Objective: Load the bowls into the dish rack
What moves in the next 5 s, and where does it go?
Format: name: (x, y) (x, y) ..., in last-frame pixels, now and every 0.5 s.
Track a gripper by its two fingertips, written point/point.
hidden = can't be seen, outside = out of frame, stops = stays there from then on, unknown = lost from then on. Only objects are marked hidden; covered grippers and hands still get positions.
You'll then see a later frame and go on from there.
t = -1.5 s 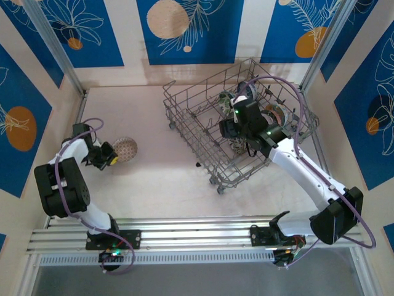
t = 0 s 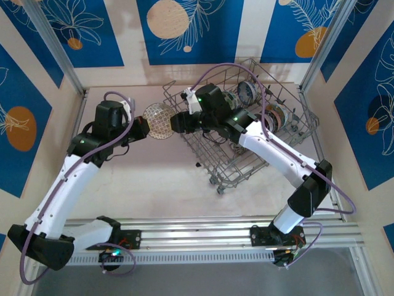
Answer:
beige patterned bowl: (159, 121) (163, 119) (168, 117) (194, 100) (219, 101) hidden hidden (214, 109) stops
robot's left gripper: (148, 125)/(148, 125) (149, 126)/(150, 126) (147, 121)/(159, 118) (132, 113)/(155, 109) (128, 123)/(151, 118) (129, 134)/(150, 127) (129, 138)/(148, 130) (129, 140)/(148, 132) (129, 141)/(148, 132) (132, 141)/(150, 131) (161, 134)/(180, 128)
robot's right gripper: (171, 123)/(178, 121) (177, 122)/(177, 122) (182, 120)/(182, 120) (200, 103)/(200, 103) (236, 91)/(236, 91) (235, 99)/(235, 99) (234, 99)/(234, 99) (227, 101)/(227, 101) (222, 103)/(225, 102) (210, 108)/(223, 104) (230, 98)/(254, 97)

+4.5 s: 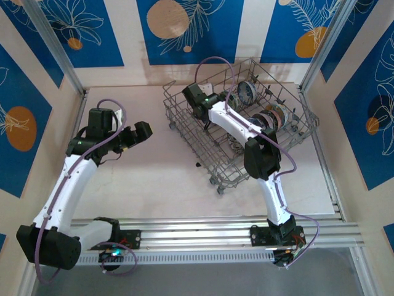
beige patterned bowl: (215, 110) (215, 110) (215, 110) (214, 110) (209, 110) (194, 109) (181, 109) (180, 107) stops
gray wire dish rack: (238, 122) (238, 122) (238, 122) (237, 122) (230, 122) (212, 124) (196, 126) (193, 124) stops
robot's left gripper: (132, 141)/(150, 131) (161, 134)/(181, 128) (183, 128)/(201, 126) (189, 123)/(196, 123) (181, 119)/(184, 119) (153, 115)/(154, 115) (130, 111)/(131, 110) (132, 105)/(133, 105) (118, 95)/(139, 90) (86, 137)/(109, 129) (103, 149)/(125, 145)
robot's right gripper: (210, 108)/(223, 104) (230, 98)/(255, 97) (251, 121)/(274, 124) (257, 122)/(279, 127) (256, 120)/(277, 125) (268, 107)/(290, 115) (280, 121)/(299, 129) (261, 138)/(281, 143) (269, 138)/(290, 146) (269, 143)/(290, 150) (257, 135)/(277, 137)

